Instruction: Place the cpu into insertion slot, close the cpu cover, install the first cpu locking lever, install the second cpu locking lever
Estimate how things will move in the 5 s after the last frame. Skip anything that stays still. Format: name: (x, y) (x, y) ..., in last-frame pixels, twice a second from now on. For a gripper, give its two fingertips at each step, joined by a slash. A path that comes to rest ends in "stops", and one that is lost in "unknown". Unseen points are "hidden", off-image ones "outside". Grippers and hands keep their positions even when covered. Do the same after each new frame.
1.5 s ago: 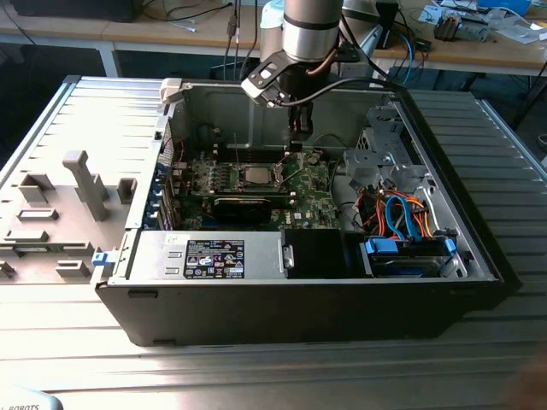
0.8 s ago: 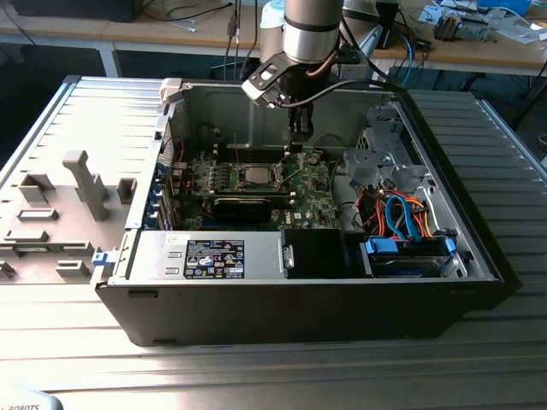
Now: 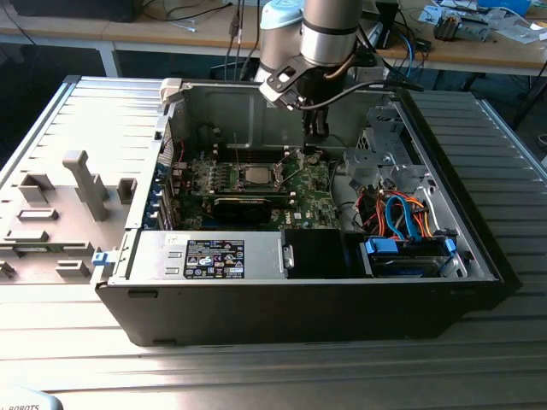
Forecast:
gripper: (307, 153)/(307, 153) (310, 154)/(310, 154) (312, 156)/(312, 155) (313, 157)/(313, 157) (314, 158)/(314, 158) (314, 161)/(313, 160) (309, 161)/(309, 160) (309, 161)/(309, 160) (304, 161)/(304, 160) (300, 161)/(300, 160) (297, 161)/(297, 161)

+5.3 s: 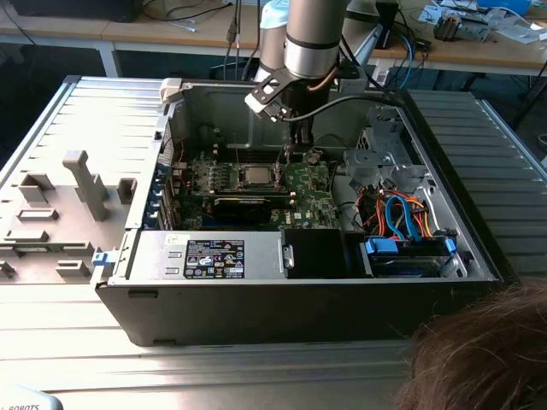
metal cpu cover: (278, 161) (276, 160) (274, 160) (273, 160) (271, 160) (270, 161) (268, 162) (267, 162) stops
metal cpu locking lever: (283, 170) (281, 169) (279, 169) (277, 168) (275, 169) (274, 169) (272, 169) (271, 169) stops
gripper: (295, 161)/(295, 161) (291, 161)/(291, 161) (287, 161)/(287, 161) (284, 162)/(284, 161) (282, 162)/(282, 161) (278, 162)/(278, 162) (274, 164)/(273, 163) (272, 164)/(272, 164) (269, 165)/(269, 165) (266, 166)/(266, 166) (265, 167)/(265, 166)

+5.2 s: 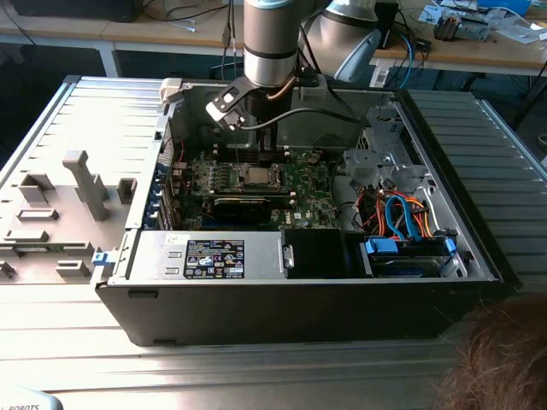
gripper: (264, 167)/(264, 167) (263, 168)/(263, 167) (262, 168)/(262, 168) (262, 169)/(262, 169) (261, 170)/(261, 170) (260, 171)/(260, 171) (259, 172)/(259, 172) (258, 173)/(258, 173) (257, 174)/(257, 173) stops

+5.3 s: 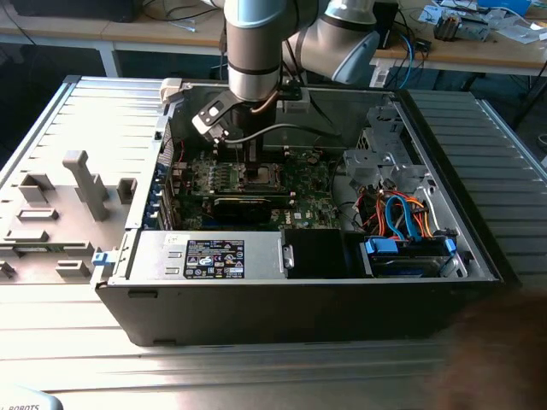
gripper: (253, 176)/(253, 175) (251, 177)/(251, 176) (249, 178)/(249, 178) (251, 177)/(251, 177) (257, 175)/(257, 174) (260, 172)/(260, 172) (261, 166)/(261, 166) (262, 161)/(262, 161) (262, 158)/(262, 158) stops

